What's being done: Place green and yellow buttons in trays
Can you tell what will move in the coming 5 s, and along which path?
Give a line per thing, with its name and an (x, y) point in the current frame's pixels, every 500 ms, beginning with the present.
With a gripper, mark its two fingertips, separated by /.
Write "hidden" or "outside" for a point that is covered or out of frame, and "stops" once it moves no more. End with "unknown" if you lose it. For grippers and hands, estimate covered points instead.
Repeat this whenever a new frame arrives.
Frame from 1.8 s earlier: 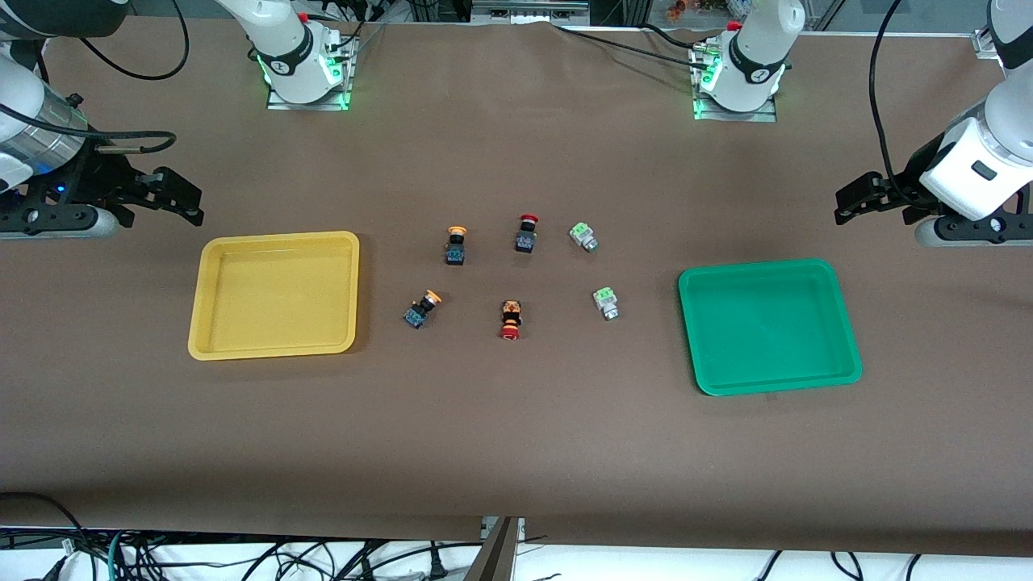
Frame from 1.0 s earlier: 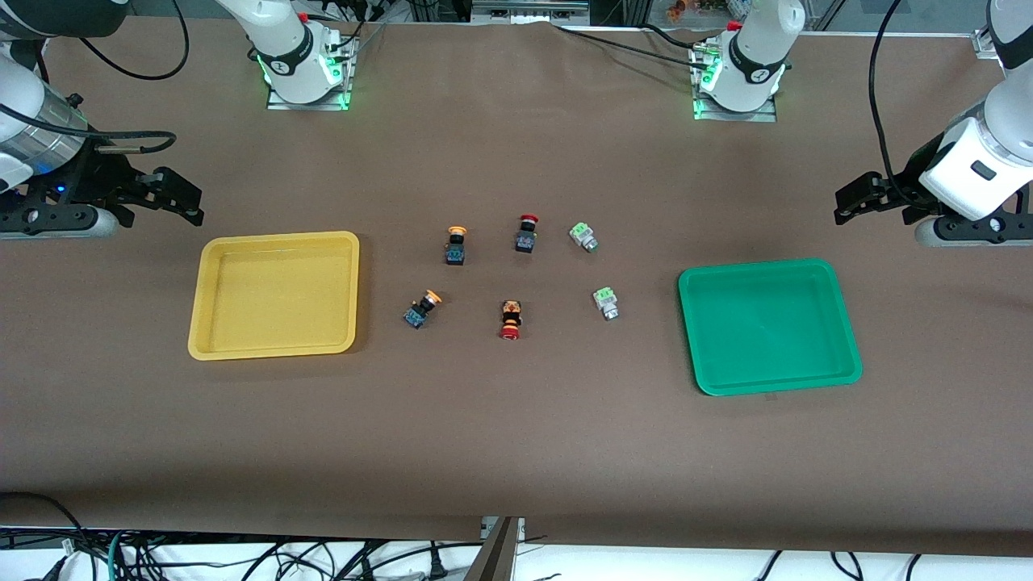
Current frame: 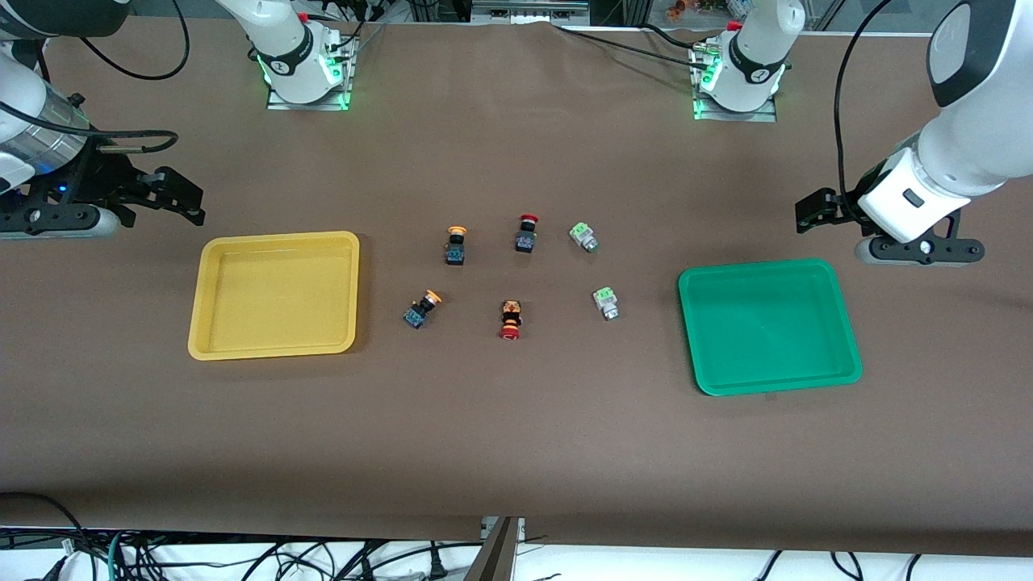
robot's left gripper: (800, 227)/(859, 230) (697, 261)/(752, 259) (630, 282)/(678, 274) (603, 274)/(643, 258) (582, 269)/(618, 249) (573, 263)/(607, 242) (569, 253)/(601, 232) (568, 246)/(593, 230) (574, 243)/(588, 234) (596, 263)/(611, 256) (688, 303)/(706, 299)
robot's right gripper: (137, 221)/(200, 220) (138, 221)/(200, 219) (138, 221)/(201, 219) (137, 226)/(200, 224) (136, 233)/(198, 231) (154, 248)/(214, 246) (196, 279)/(251, 277) (309, 298)/(357, 300) (395, 299)/(436, 311) (405, 305)/(442, 319) (411, 305)/(445, 318)

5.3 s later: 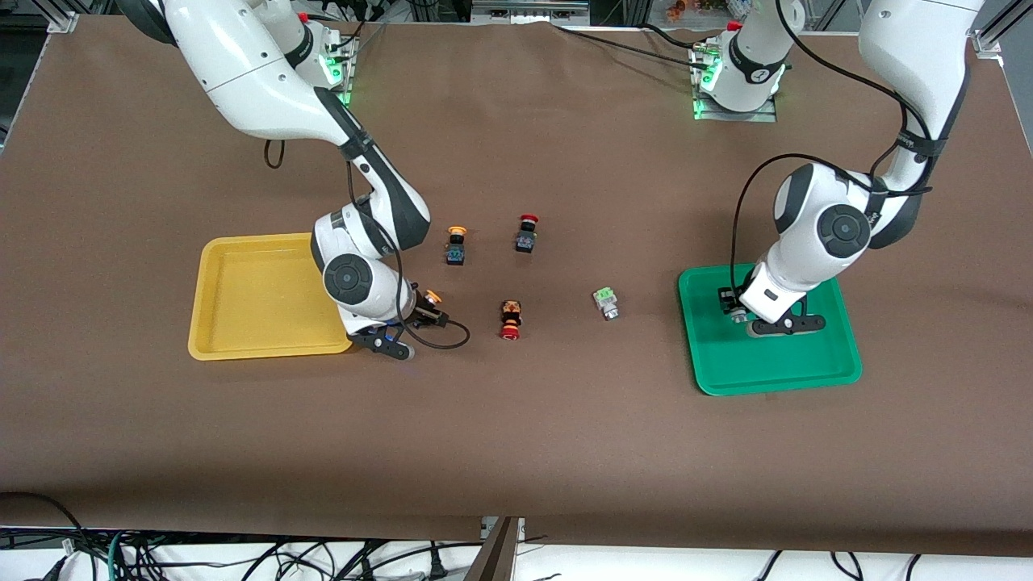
green button: (741, 308) (784, 307) (788, 304) (789, 302) (789, 302) (789, 302) (789, 302) (789, 302) (789, 302) hidden hidden
yellow button: (421, 308) (420, 310) (367, 310) (315, 309) (290, 304) (276, 302) hidden (276, 302) stops
robot's left gripper: (725, 310)/(744, 308) (771, 310)/(790, 311) (779, 304)/(798, 305) (757, 323)/(798, 326) (656, 322)/(697, 318) (601, 314)/(641, 303) (597, 312)/(628, 302) (600, 311)/(616, 305) (668, 338)/(687, 336) (730, 336)/(748, 337) (726, 329)/(757, 331)
robot's right gripper: (407, 308)/(438, 319) (411, 312)/(428, 318) (384, 316)/(402, 320) (301, 312)/(322, 313) (268, 306)/(287, 305) (258, 302)/(292, 301) (299, 281)/(337, 283) (390, 242)/(429, 247) (430, 235)/(465, 240) (448, 233)/(480, 238) (443, 238)/(474, 242)

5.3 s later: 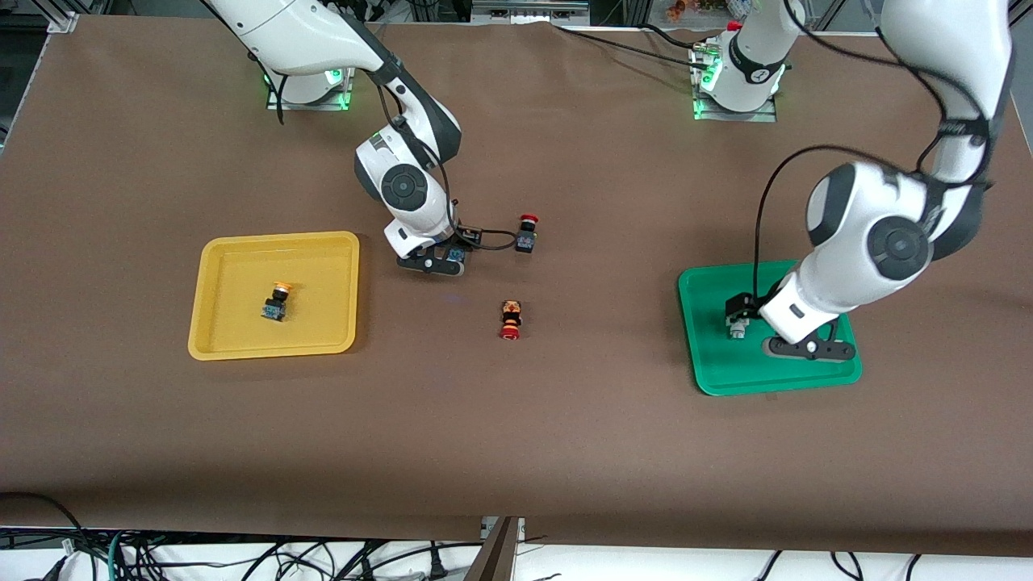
yellow button: (455, 245) (455, 245) (444, 249) (412, 262) (368, 275) (324, 289) stops
robot's left gripper: (733, 318)/(781, 322) (787, 259)/(844, 260) (846, 224)/(906, 218) (848, 224)/(908, 218) (844, 226)/(905, 221) (850, 230)/(911, 225) stops
robot's right gripper: (443, 242)/(470, 246) (444, 244)/(468, 248) (446, 246)/(463, 249) (386, 263)/(404, 263) (312, 284)/(331, 283) (296, 289)/(338, 286) (278, 300)/(326, 296) (225, 275)/(282, 272) (162, 222)/(223, 220) (151, 220)/(212, 218) (142, 221)/(205, 219)

